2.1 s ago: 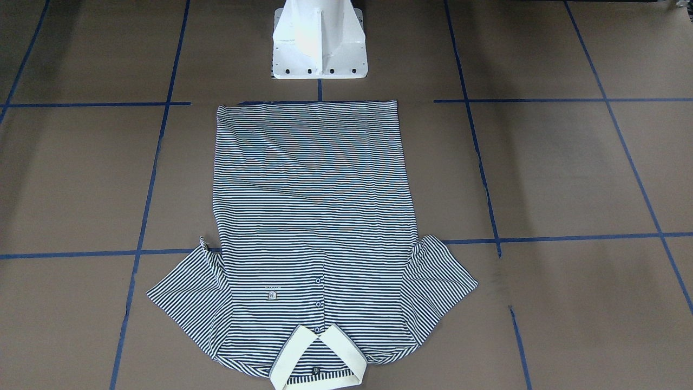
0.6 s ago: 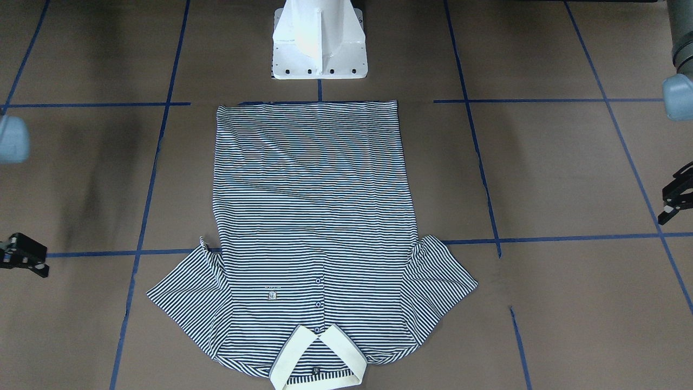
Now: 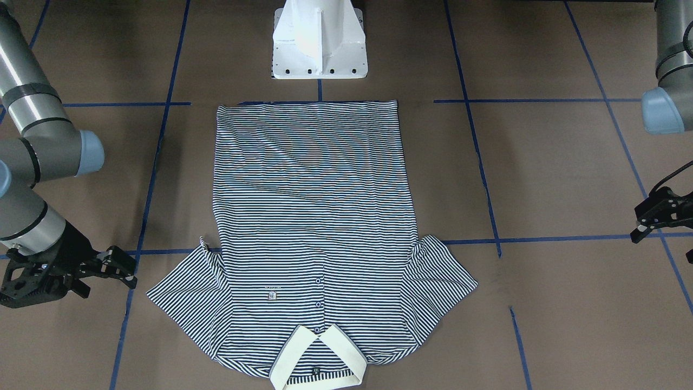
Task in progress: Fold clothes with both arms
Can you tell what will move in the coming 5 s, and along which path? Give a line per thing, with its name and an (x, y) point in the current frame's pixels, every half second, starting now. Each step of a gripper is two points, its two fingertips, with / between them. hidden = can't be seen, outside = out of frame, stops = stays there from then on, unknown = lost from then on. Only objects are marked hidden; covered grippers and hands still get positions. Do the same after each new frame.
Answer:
robot's left gripper: (687, 260)/(635, 240) (680, 259)/(629, 242) (679, 258)/(628, 241) (679, 258)/(628, 241) (679, 257)/(628, 241) (678, 258)/(628, 241) (679, 257)/(629, 241) (680, 257)/(629, 240) (679, 258)/(628, 241) (673, 259)/(623, 244) (586, 259)/(542, 256)
robot's right gripper: (133, 286)/(90, 295) (165, 294)/(123, 303) (174, 291)/(132, 301) (171, 295)/(143, 301) (157, 298)/(157, 299) (169, 293)/(169, 293) (201, 277)/(200, 277) (245, 308)/(244, 308) (275, 318)/(271, 319) (288, 309)/(251, 321) (259, 274)/(211, 282)

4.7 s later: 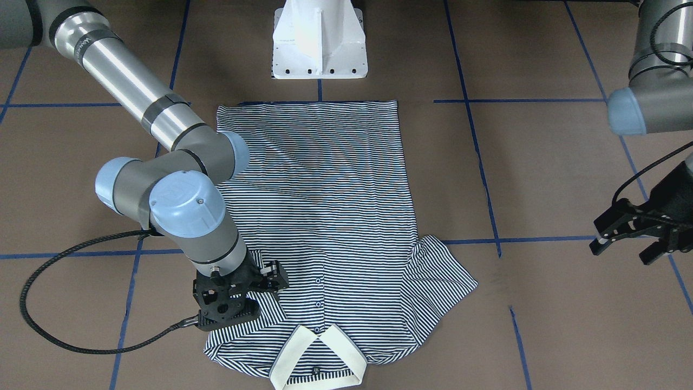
robot's left gripper: (642, 261)/(595, 251) (537, 255)/(497, 258) (501, 265)/(464, 273) (494, 278)/(457, 287) (491, 282)/(456, 290) (484, 286)/(460, 291) (467, 288)/(466, 288) (436, 273)/(435, 273) (388, 273)/(387, 273) (365, 284)/(364, 284) (359, 286)/(357, 287)
robot's right gripper: (278, 298)/(232, 309) (234, 250)/(185, 257) (208, 232)/(160, 241) (209, 233)/(161, 241) (210, 232)/(162, 241) (210, 233)/(163, 241) (210, 233)/(163, 242) (210, 233)/(162, 242) (209, 234)/(161, 243) stops

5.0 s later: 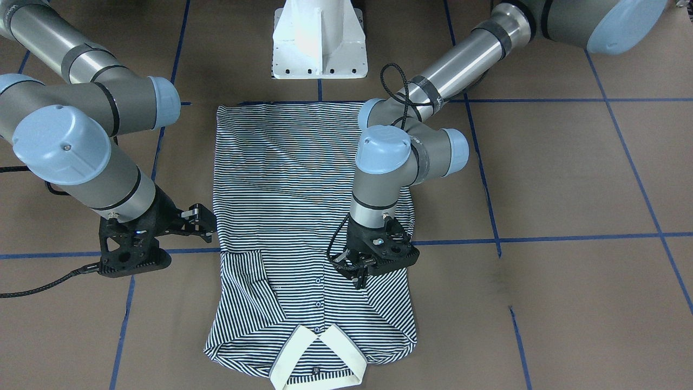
robot's left gripper: (359, 286)/(357, 287) (366, 283)/(342, 289) (393, 242)/(354, 246) (422, 182)/(381, 180) (423, 165)/(381, 162) (422, 162)/(379, 157) (421, 161)/(378, 156) (421, 161)/(378, 156) (420, 161)/(377, 156) (423, 162)/(381, 158) (447, 153)/(410, 156)
robot's right gripper: (209, 239)/(161, 248) (207, 239)/(159, 248) (199, 212)/(154, 218) (211, 154)/(175, 156) (226, 121)/(193, 120) (244, 112)/(211, 111) (245, 115)/(212, 112) (240, 117)/(212, 114) (231, 117)/(220, 116) (226, 116)/(225, 116) (228, 113)/(226, 113)

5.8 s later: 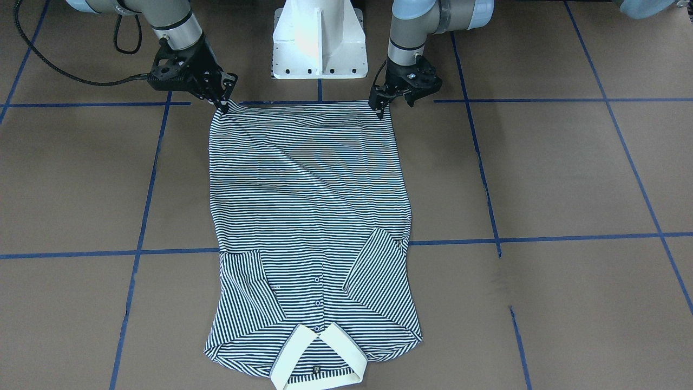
striped polo shirt: (313, 243) (313, 243) (313, 243) (313, 243) (315, 228) (317, 209) (319, 190) (318, 188) (319, 212) (320, 229) (321, 237)
robot's left gripper: (409, 108)/(380, 119) (402, 100)/(376, 110) (395, 102)/(376, 109) (381, 103)/(380, 103) (382, 98)/(381, 98) (396, 83)/(396, 83) (397, 49)/(397, 49) (394, 47)/(394, 47) (414, 100)/(414, 100) (425, 162)/(424, 162) (437, 229)/(436, 229)
robot's right gripper: (226, 112)/(225, 112) (226, 112)/(225, 112) (226, 112)/(224, 112) (226, 112)/(224, 112) (226, 111)/(225, 111) (237, 89)/(236, 89) (242, 49)/(240, 49) (240, 61)/(239, 61) (224, 137)/(222, 137) (206, 210)/(205, 210) (215, 254)/(214, 254)

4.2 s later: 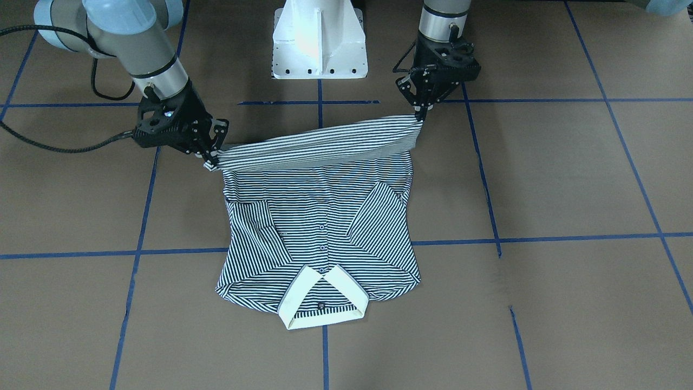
striped polo shirt: (319, 220) (320, 234) (321, 238) stops
robot's left gripper: (419, 120)/(419, 120) (429, 184)/(428, 184) (440, 242)/(439, 242) (443, 256)/(443, 256) (434, 257)/(433, 257) (439, 256)/(422, 259) (449, 249)/(411, 256) (442, 241)/(403, 247) (437, 231)/(396, 235) stops
robot's right gripper: (216, 163)/(214, 163) (209, 227)/(207, 227) (217, 262)/(216, 262) (219, 278)/(217, 278) (226, 279)/(224, 280) (230, 279)/(214, 281) (242, 267)/(200, 272) (243, 221)/(206, 224) (238, 188)/(204, 186) (244, 186)/(210, 184) (244, 190)/(213, 187)

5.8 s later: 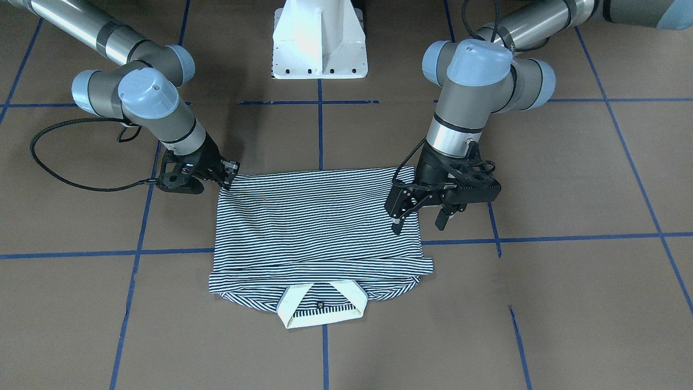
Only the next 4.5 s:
striped polo shirt: (319, 241) (290, 207) (260, 173) (257, 166) (256, 162) stops
robot's left gripper: (437, 229)/(396, 232) (434, 225)/(393, 228) (428, 214)/(387, 217) (420, 201)/(380, 203) (396, 169)/(359, 172) (361, 132)/(330, 141) (369, 140)/(341, 153) (372, 140)/(345, 154) (369, 139)/(344, 152) (362, 144)/(350, 150)
robot's right gripper: (229, 187)/(227, 187) (207, 160)/(206, 160) (206, 103)/(205, 102) (223, 76)/(208, 75) (229, 89)/(198, 88) (221, 114)/(187, 117) (228, 124)/(193, 128) stops

